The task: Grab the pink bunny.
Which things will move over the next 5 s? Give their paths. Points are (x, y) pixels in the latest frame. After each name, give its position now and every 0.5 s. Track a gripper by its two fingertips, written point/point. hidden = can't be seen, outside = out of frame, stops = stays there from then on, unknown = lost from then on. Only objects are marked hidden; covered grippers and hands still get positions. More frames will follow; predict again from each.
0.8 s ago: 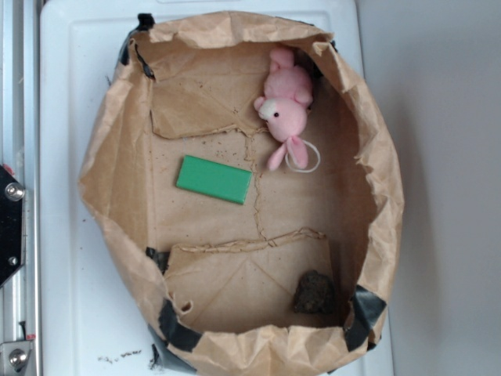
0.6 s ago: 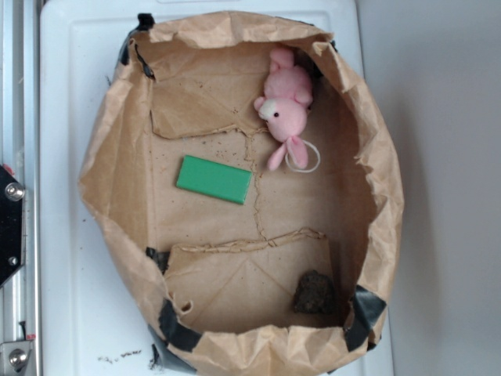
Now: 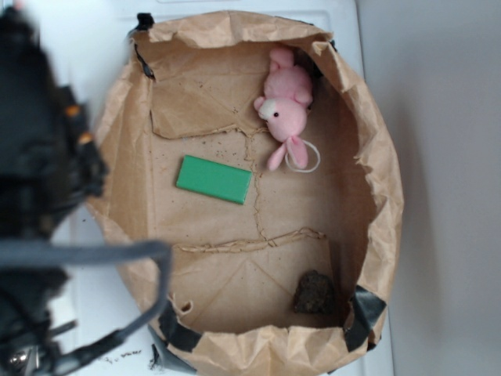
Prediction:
pink plush bunny: (286, 107) (286, 107) (286, 107) (286, 107) (286, 107) (286, 107) (286, 107) (285, 106) (285, 105) (283, 106) (250, 114)
black robot gripper: outside (180, 215)/(129, 165) (232, 198)/(184, 150) (285, 182)/(239, 136) (314, 170)/(271, 127) (309, 165)/(267, 126) (305, 160)/(264, 125) (305, 151)/(264, 121) (306, 142)/(264, 117) (299, 137)/(264, 119) (251, 139)/(226, 121)

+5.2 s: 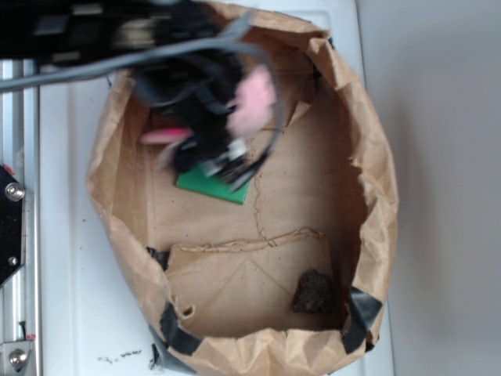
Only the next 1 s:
pink plush bunny: (219, 120) (189, 146) (219, 170)
black robot gripper: (211, 142)/(189, 120) (166, 175)/(150, 143) (183, 202)/(174, 163)

